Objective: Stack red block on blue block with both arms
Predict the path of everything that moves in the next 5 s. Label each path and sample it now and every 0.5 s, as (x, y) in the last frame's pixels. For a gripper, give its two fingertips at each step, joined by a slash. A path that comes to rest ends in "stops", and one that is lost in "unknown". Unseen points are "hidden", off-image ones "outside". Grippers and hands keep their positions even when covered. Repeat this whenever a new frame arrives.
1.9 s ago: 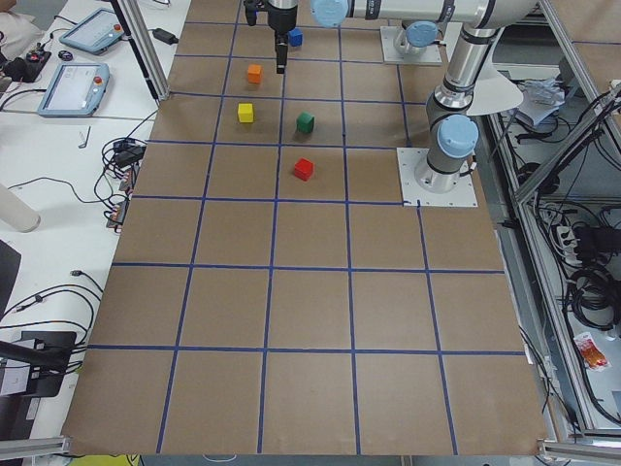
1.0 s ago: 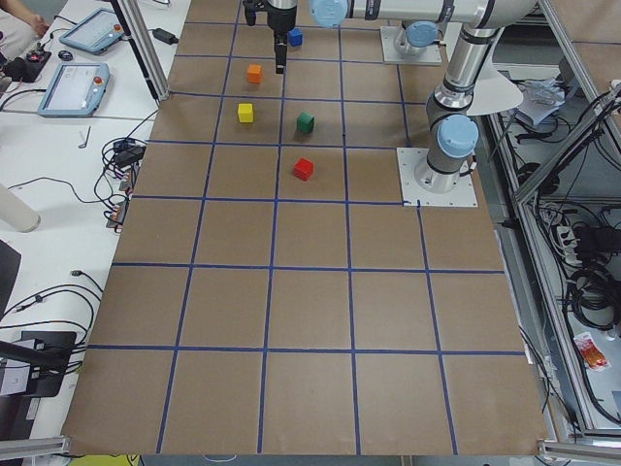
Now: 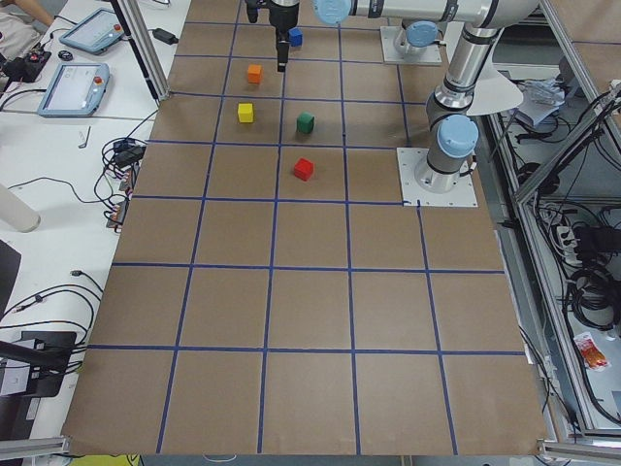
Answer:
robot's left gripper: (281, 71)/(281, 52) (282, 70)/(281, 51) (280, 69)/(280, 50) (280, 70)/(279, 51) (285, 77)/(284, 58) (287, 111)/(287, 93) (288, 128)/(290, 110) (301, 153)/(304, 134) (300, 159)/(305, 141) (300, 166)/(308, 148) (303, 171)/(313, 154)

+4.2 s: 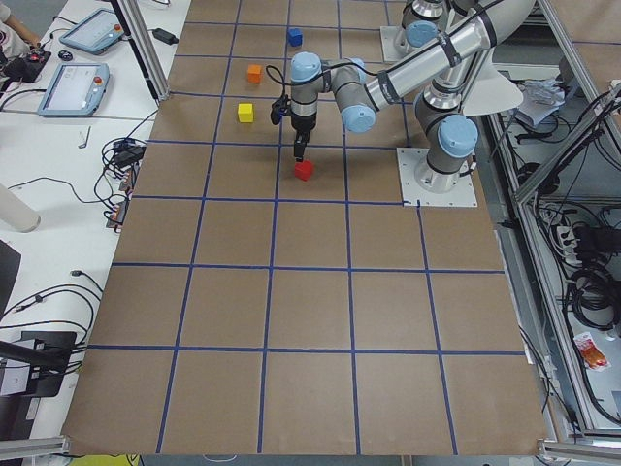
red block: (304, 169) (304, 169) (304, 170) (305, 170) (303, 169) (295, 159) (284, 142) (279, 115) (274, 87) (271, 71) (271, 78)
robot's left gripper: (300, 161)/(306, 143) (301, 168)/(310, 150) (303, 175)/(313, 158) (302, 180)/(312, 163) (302, 178)/(310, 164) (300, 173)/(305, 163) (281, 141)/(285, 131) (267, 78)/(270, 67) (271, 71)/(273, 60) (272, 77)/(273, 67) (270, 87)/(272, 78)

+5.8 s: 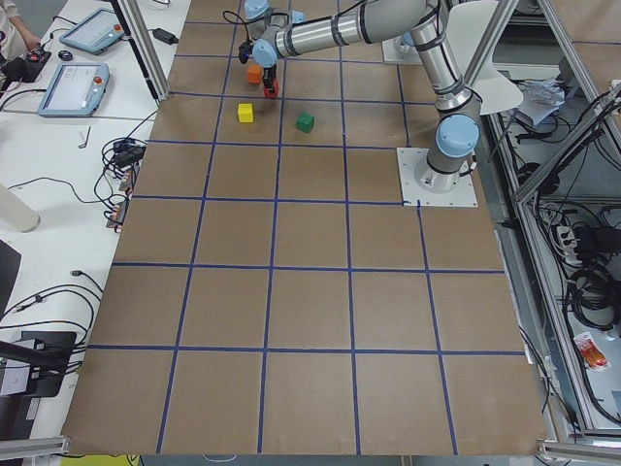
robot's left gripper: (273, 94)/(275, 86) (272, 90)/(275, 80) (270, 86)/(273, 70) (270, 89)/(274, 72) (284, 92)/(286, 74) (286, 85)/(288, 68) (287, 86)/(289, 68) (285, 89)/(286, 71) stops
robot's right gripper: outside outside outside outside (276, 10)/outside (269, 41)/(267, 26) (266, 71)/(262, 56) (270, 87)/(265, 73) (275, 92)/(269, 79) (278, 95)/(273, 82) (279, 97)/(275, 86)

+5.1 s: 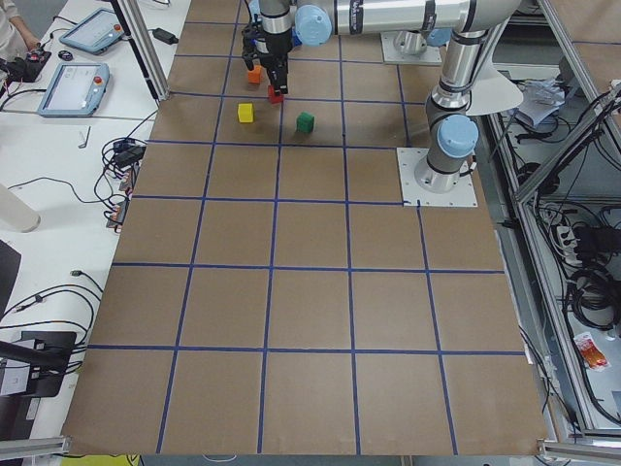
red block: (276, 94) hidden hidden hidden hidden hidden (294, 28) stops
robot's right gripper: (279, 97)/(275, 88) (275, 87)/(272, 79) (276, 42)/(275, 34) (282, 13)/(282, 7) (290, 11)/(289, 5) (291, 20)/(289, 14) (292, 23)/(289, 17) (293, 25)/(290, 20) (295, 27)/(292, 21) (297, 28)/(293, 22) (295, 23)/(290, 13)

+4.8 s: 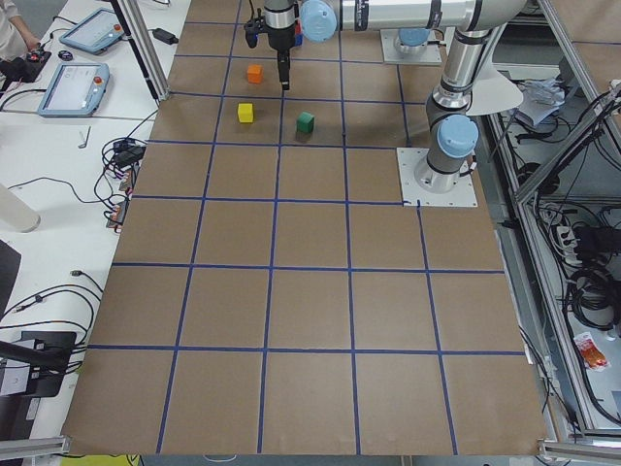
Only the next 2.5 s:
robot's right gripper: (296, 27)/(292, 20) (294, 8)/outside outside outside stops

